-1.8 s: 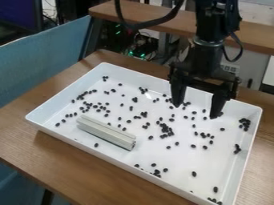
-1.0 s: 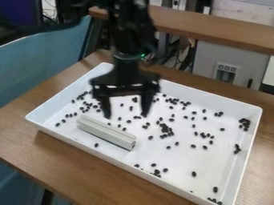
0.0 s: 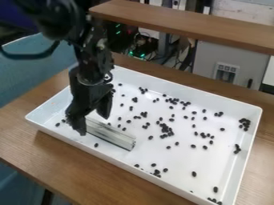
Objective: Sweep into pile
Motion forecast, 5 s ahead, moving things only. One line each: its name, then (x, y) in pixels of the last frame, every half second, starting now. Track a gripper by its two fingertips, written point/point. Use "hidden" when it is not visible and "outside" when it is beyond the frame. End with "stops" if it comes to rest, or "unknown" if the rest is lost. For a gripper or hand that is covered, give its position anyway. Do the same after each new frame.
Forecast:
silver aluminum bar: (106, 133) (106, 133) (104, 135) (96, 133) (88, 131) (91, 118) (108, 99) (126, 98) (119, 86) (111, 116) (117, 126)
black beans: (154, 122) (154, 122) (154, 122) (154, 122) (154, 122) (155, 122) (160, 118) (163, 117) stops
black robot gripper: (83, 135)/(106, 119) (91, 135)/(104, 125) (91, 136)/(102, 128) (83, 133)/(94, 125) (75, 131)/(86, 123) (78, 118)/(89, 111) (97, 98)/(106, 92) (115, 96)/(125, 91) (106, 84)/(116, 78) (98, 116)/(108, 108) (104, 125)/(113, 118)

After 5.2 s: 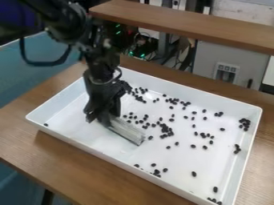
silver aluminum bar: (121, 128) (134, 111) (146, 100) (152, 100) (137, 105) (153, 141) (167, 136) (178, 118) (182, 111) (168, 118) (158, 140)
black beans: (165, 117) (166, 117) (168, 115) (169, 115) (169, 115) (169, 115) (170, 114) (171, 112) stops
black robot gripper: (107, 127)/(116, 119) (122, 110)/(131, 103) (135, 99)/(143, 93) (140, 99)/(147, 93) (122, 103)/(131, 96) (137, 138)/(147, 130) (152, 133)/(160, 125) (165, 116)/(172, 108) (169, 109)/(177, 102) (152, 116)/(161, 108) (139, 136)/(149, 128)

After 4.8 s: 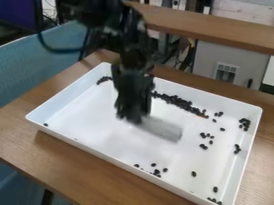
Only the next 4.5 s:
silver aluminum bar: (155, 127) (161, 159) (162, 170) (166, 164) (177, 144) (189, 123) (190, 111) (163, 111) (132, 121) (122, 127)
black robot gripper: (137, 124)/(146, 116) (142, 155)/(152, 146) (144, 167)/(154, 158) (148, 160)/(158, 151) (162, 140)/(171, 132) (176, 120)/(185, 113) (174, 106)/(183, 99) (146, 107)/(156, 99) (118, 118)/(128, 109) (109, 123)/(127, 109)

